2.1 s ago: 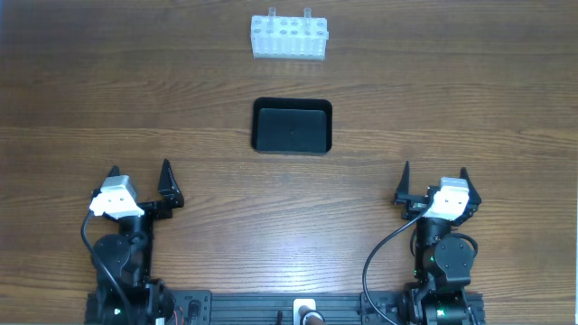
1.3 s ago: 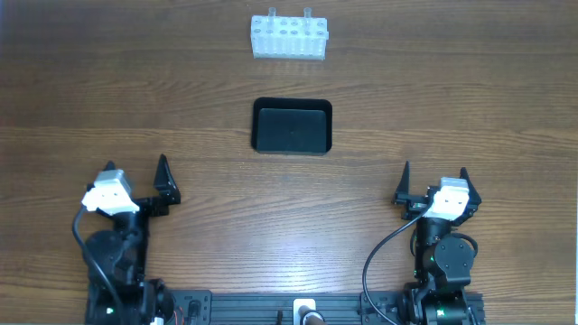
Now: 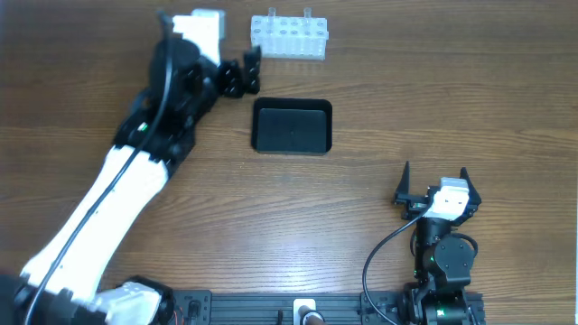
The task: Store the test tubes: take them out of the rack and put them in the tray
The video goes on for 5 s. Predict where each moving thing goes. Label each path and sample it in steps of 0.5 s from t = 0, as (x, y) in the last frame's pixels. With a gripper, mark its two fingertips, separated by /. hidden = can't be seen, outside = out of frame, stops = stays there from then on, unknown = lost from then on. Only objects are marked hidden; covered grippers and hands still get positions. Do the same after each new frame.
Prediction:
robot's left gripper: (212, 39)/(261, 44) (237, 14)/(282, 16) (252, 16)/(294, 18) (257, 9)/(297, 16) (262, 13)/(297, 19) (269, 15)/(289, 17) (274, 15)/(283, 16) (276, 15)/(282, 16) (276, 11)/(281, 11) outside (267, 30)/(273, 30)

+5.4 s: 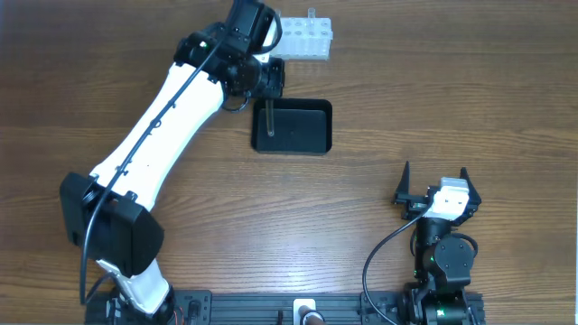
clear test tube 1: (269, 112) (269, 120) (269, 124) (269, 126) (268, 128) (266, 129) stops
robot's left gripper: (271, 83)/(277, 83) (274, 98)/(279, 98) (267, 100)/(272, 100) (268, 106)/(273, 106) (266, 104)/(278, 104) (274, 55)/(292, 55) outside (264, 2)/(294, 7) (266, 4)/(294, 9) (276, 5)/(286, 6) (278, 6)/(282, 7)

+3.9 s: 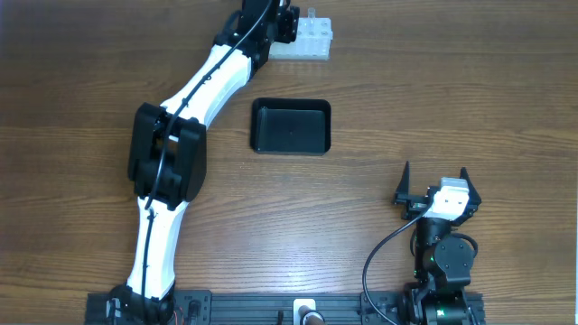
clear test tube 2: hidden hidden hidden hidden hidden (267, 26) (266, 66) (272, 115) (272, 123) (272, 128) (272, 130)
robot's left gripper: (265, 5)/(294, 9) (274, 4)/(287, 6) (278, 6)/(282, 7) (278, 6)/(282, 7) outside outside (263, 57)/(268, 57) (276, 89)/(280, 89) (276, 99)/(280, 99) (276, 107)/(280, 107) (277, 108)/(281, 108)

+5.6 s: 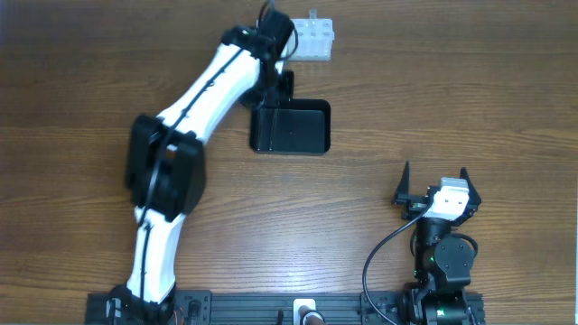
robot's left gripper: (271, 101)/(289, 101) (217, 44)/(272, 45) (145, 124)/(199, 119) (92, 126)/(143, 118) (91, 146)/(139, 141) (117, 170)/(158, 158) (125, 166)/(170, 160) stops
robot's right gripper: (410, 163)/(461, 168) (410, 163)/(461, 168) (410, 163)/(461, 168) (410, 163)/(461, 168) (410, 163)/(461, 168) (410, 163)/(461, 168) (410, 163)/(461, 168) (410, 163)/(461, 168) (410, 163)/(461, 168) (420, 174)/(474, 180) (453, 120)/(522, 127)

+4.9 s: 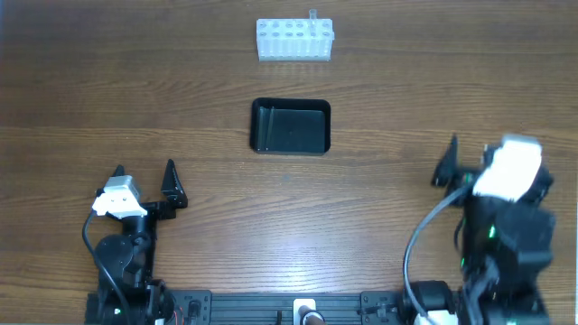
robot's right gripper: (455, 138)/(523, 148) (423, 62)/(490, 59) outside outside (298, 14)/(335, 13) (297, 18)/(331, 18) (300, 22)/(327, 21) (308, 24)/(320, 24) (315, 23)/(315, 23) stops

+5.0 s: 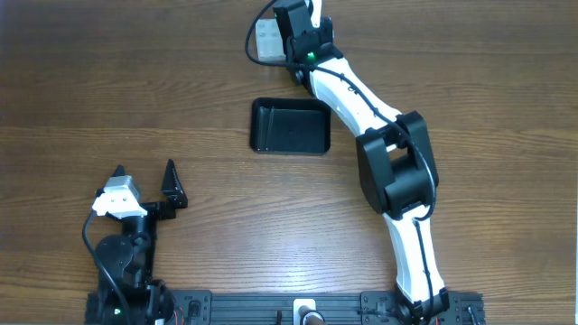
clear test tube 3: hidden hidden hidden (312, 116) (304, 123) (301, 125) (299, 128) (298, 131) (299, 136) (305, 143) (305, 143)
robot's right gripper: (311, 22)/(312, 22) outside (314, 34)/(316, 34) (312, 97)/(314, 97) (306, 109)/(308, 109) (304, 105)/(306, 105) (304, 107)/(306, 108) (302, 112)/(303, 112) (293, 115)/(308, 118) (282, 96)/(306, 100) (288, 41)/(331, 40)

